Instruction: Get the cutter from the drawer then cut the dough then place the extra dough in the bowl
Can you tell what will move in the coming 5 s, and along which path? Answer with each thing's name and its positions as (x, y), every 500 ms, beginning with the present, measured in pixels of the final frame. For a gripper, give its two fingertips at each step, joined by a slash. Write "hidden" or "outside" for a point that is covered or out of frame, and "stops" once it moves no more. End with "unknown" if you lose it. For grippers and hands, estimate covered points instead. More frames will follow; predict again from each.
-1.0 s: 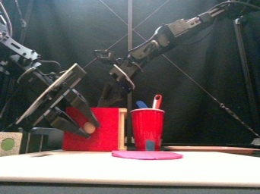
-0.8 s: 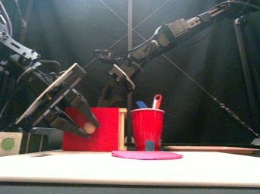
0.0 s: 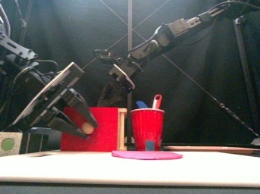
left gripper: (97, 127)/(87, 138) (99, 125)/(83, 143) (78, 97)/(66, 116) (80, 81)/(74, 93) (80, 70)/(79, 76) (77, 74)/(76, 79) (74, 72)/(73, 78) (71, 74)/(70, 79) (70, 76)/(68, 82) (68, 79)/(67, 84) (67, 81)/(66, 87)
right gripper: (96, 114)/(99, 115) (96, 114)/(99, 115) (95, 114)/(98, 115) (93, 104)/(97, 106) (92, 96)/(96, 98) (95, 94)/(99, 97) (92, 104)/(99, 106) (94, 117)/(101, 118) (103, 102)/(109, 103) (113, 80)/(118, 80) (124, 58)/(127, 58)

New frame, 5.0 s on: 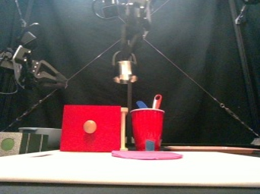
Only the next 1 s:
round metal cutter with handle: (125, 69) (179, 95) (205, 131)
left gripper: (67, 81)/(66, 87) (73, 77)/(71, 82) (79, 70)/(77, 75)
right gripper: (124, 58)/(127, 58) (173, 84)/(178, 84) (197, 119)/(202, 120)

